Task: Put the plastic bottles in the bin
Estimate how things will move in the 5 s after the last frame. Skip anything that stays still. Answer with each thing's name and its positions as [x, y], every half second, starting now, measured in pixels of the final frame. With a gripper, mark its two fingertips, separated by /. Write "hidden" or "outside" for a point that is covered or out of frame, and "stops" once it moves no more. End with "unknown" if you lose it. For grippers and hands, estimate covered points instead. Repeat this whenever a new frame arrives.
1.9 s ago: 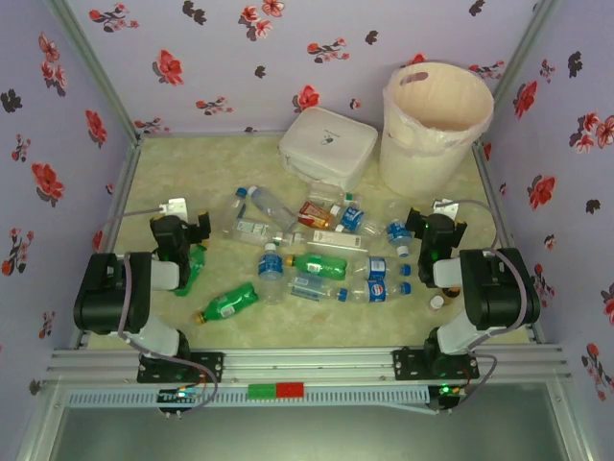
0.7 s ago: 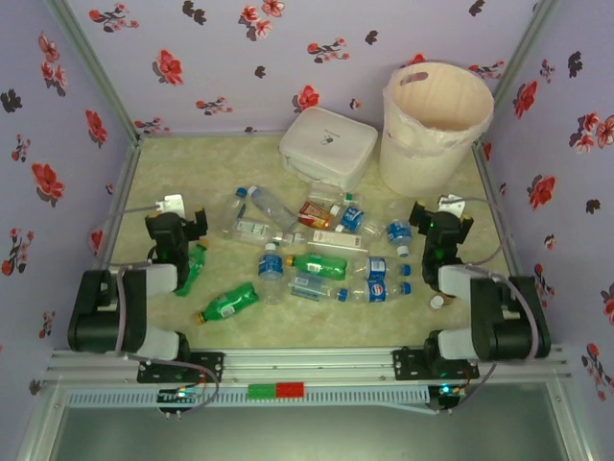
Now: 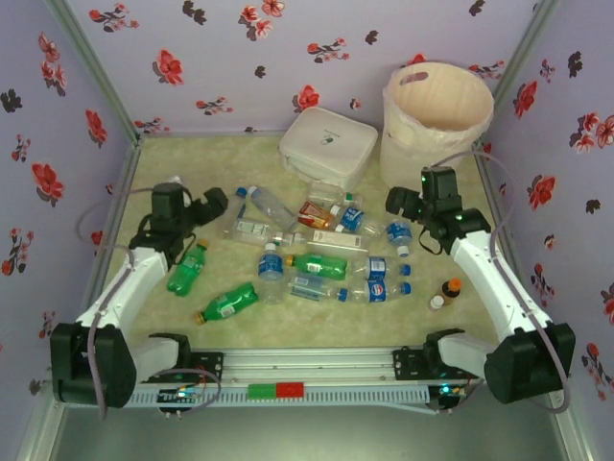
white-capped water bottle with blue label: [397, 228] [397, 228] [397, 228] [397, 229] [397, 230] [406, 209] [429, 156] [451, 103] [448, 82] [440, 94] hidden
robot's left gripper: [192, 211]/[219, 195] [248, 219]/[275, 209] [247, 221]/[274, 210] [246, 214]/[273, 203] [250, 214]/[277, 203] [250, 214]/[278, 202] [267, 192]/[294, 181] [269, 192]/[297, 182] [252, 198]/[283, 190] [224, 199]/[257, 191] [180, 222]/[214, 210]
robot's right gripper: [396, 198]/[430, 208] [392, 227]/[419, 230] [386, 225]/[411, 227] [385, 225]/[408, 227] [388, 233]/[412, 235] [393, 224]/[412, 226] [386, 178]/[405, 181] [432, 99]/[455, 104] [436, 81]/[457, 88] [426, 90]/[458, 100] [417, 85]/[455, 95]

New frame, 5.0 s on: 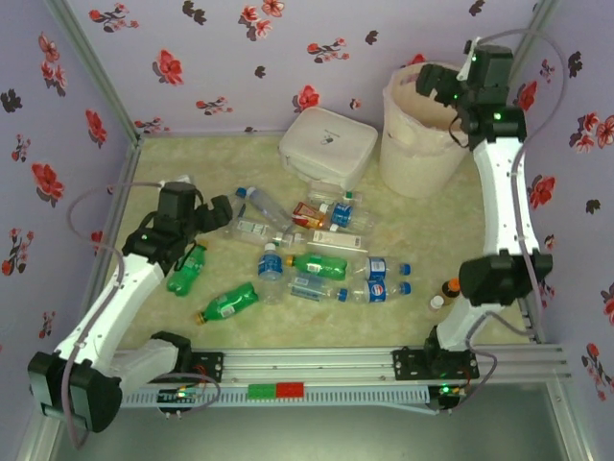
green soda bottle: [188, 269] [188, 269] [191, 271] [193, 272] [198, 260] [223, 207] [290, 199] [333, 208] [340, 213] [347, 212] [384, 142]
robot's left gripper: [187, 215]/[222, 204] [163, 259]/[196, 242] [177, 284]/[207, 266] [181, 288]/[210, 271] [186, 279]/[198, 271] [196, 234]/[210, 227] [298, 199]/[313, 202] [330, 217]/[342, 223] [340, 222]/[351, 229] [335, 219]/[358, 235] [277, 209]/[307, 215]
robot's right gripper: [427, 75]/[464, 87] [391, 162]/[424, 173] [371, 200]/[405, 209] [356, 209]/[390, 216] [348, 206]/[382, 211] [342, 204]/[375, 206] [349, 190]/[379, 194] [337, 197]/[352, 199] [332, 199]/[345, 199] [334, 201]/[346, 203] [367, 149]/[383, 153]

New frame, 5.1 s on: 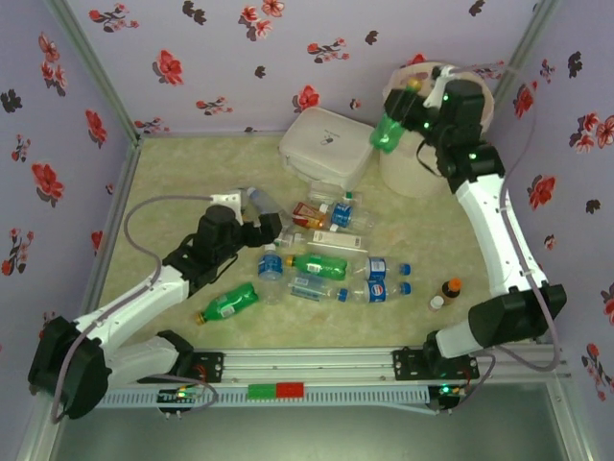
green soda bottle: [395, 118] [431, 92] [432, 101] hidden hidden hidden hidden hidden hidden hidden hidden
green soda bottle: [228, 303] [228, 303] [228, 303] [228, 303] [228, 303] [228, 303] [228, 304] [228, 309] [230, 291] [258, 232] [309, 192]
robot's left gripper: [247, 218]/[277, 216] [243, 225]/[273, 221] [242, 229]/[272, 225] [241, 225]/[271, 217] [230, 259]/[258, 240] [222, 308]/[244, 276] [219, 324]/[232, 288] [222, 323]/[234, 292] [221, 318]/[228, 298] [252, 200]/[261, 185] [323, 192]/[337, 185]
robot's right gripper: [392, 96]/[411, 103] [436, 63]/[457, 73] [427, 85]/[449, 94] [430, 82]/[468, 95] [366, 163]/[402, 165] [343, 215]/[377, 212] [342, 223]/[375, 220] [344, 226]/[377, 224] [333, 230]/[364, 225] [322, 233]/[348, 225] [320, 228]/[346, 218]

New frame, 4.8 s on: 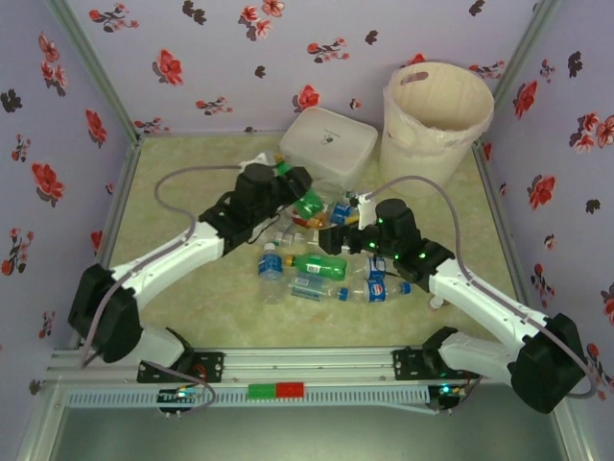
green soda bottle: [299, 189] [328, 197] [330, 198] [346, 195] [393, 141] [440, 92] [441, 89] hidden hidden hidden hidden
robot's left gripper: [294, 184]/[308, 174] [328, 197]/[342, 191] [330, 200]/[345, 193] [314, 195]/[339, 184] [251, 202]/[281, 190] [246, 221]/[277, 211] [236, 232]/[267, 221] [233, 233]/[263, 220] [234, 241]/[265, 229] [249, 267]/[282, 261] [254, 275]/[287, 269]
robot's right gripper: [319, 232]/[345, 222] [323, 224]/[343, 215] [325, 223]/[341, 217] [339, 218]/[354, 214] [379, 168]/[396, 169] [428, 92]/[447, 99] [426, 102]/[444, 111] [421, 91]/[451, 108] [394, 123]/[428, 135] [360, 196]/[393, 204] [352, 215]/[383, 222]

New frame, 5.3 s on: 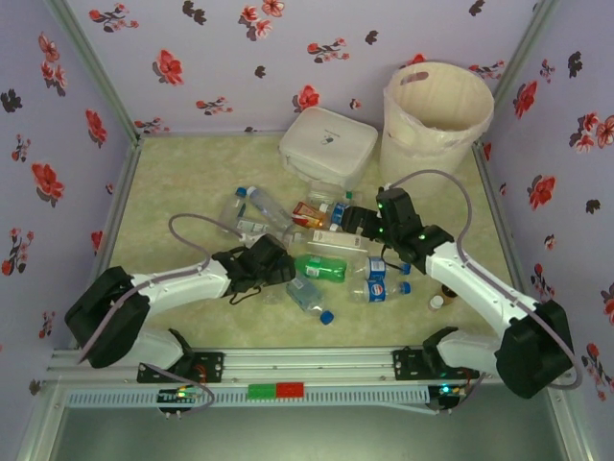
white-capped water bottle with blue label: [272, 274] [269, 274] [268, 274] [267, 264] [265, 248] [290, 235] [316, 223] [350, 190] [392, 148] [434, 106] hidden
robot's left gripper: [257, 274]/[287, 268] [244, 274]/[277, 266] [246, 290]/[277, 286] [250, 288]/[267, 286] [260, 261]/[277, 261] [302, 239]/[317, 241] [304, 236]/[329, 243] [294, 232]/[324, 244] [231, 216]/[261, 213] [220, 226]/[248, 216] [215, 231]/[242, 220]
robot's right gripper: [349, 217]/[380, 225] [341, 219]/[371, 223] [334, 225]/[364, 227] [332, 227]/[362, 228] [320, 224]/[347, 225] [302, 218]/[325, 219] [305, 218]/[317, 219] [337, 170]/[352, 172] [404, 81]/[421, 88] [435, 84]/[451, 92] [421, 98]/[450, 111]

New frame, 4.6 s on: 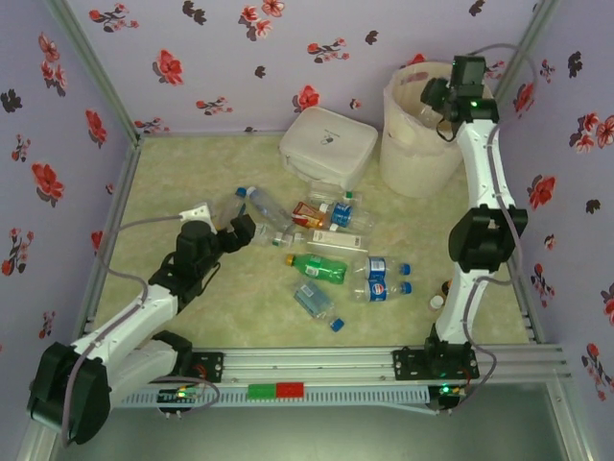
white-capped water bottle with blue label: [439, 101] hidden hidden [431, 129] [431, 129] [431, 129] [431, 129] [431, 129] [431, 129] hidden hidden
clear bottle with blue cap and pale blue label: [317, 303] [317, 303] [317, 303] [317, 303] [317, 303] [317, 303] [311, 294] [301, 279] [328, 211] [411, 110] [434, 89]
robot's left gripper: [221, 227]/[248, 217] [215, 232]/[242, 221] [214, 241]/[241, 229] [209, 243]/[235, 228] [211, 245]/[236, 228] [212, 245]/[236, 227] [212, 247]/[235, 228] [211, 247]/[235, 229] [220, 239]/[245, 222] [243, 231]/[272, 221] [228, 234]/[259, 225]
robot's right gripper: [431, 92]/[448, 100] [421, 94]/[452, 107] [390, 93]/[428, 98] [317, 208]/[350, 196] [299, 289]/[327, 267] [302, 309]/[325, 292] [304, 307]/[319, 297] [294, 291]/[308, 282] [312, 209]/[328, 206] [410, 98]/[427, 103] [433, 68]/[450, 75]

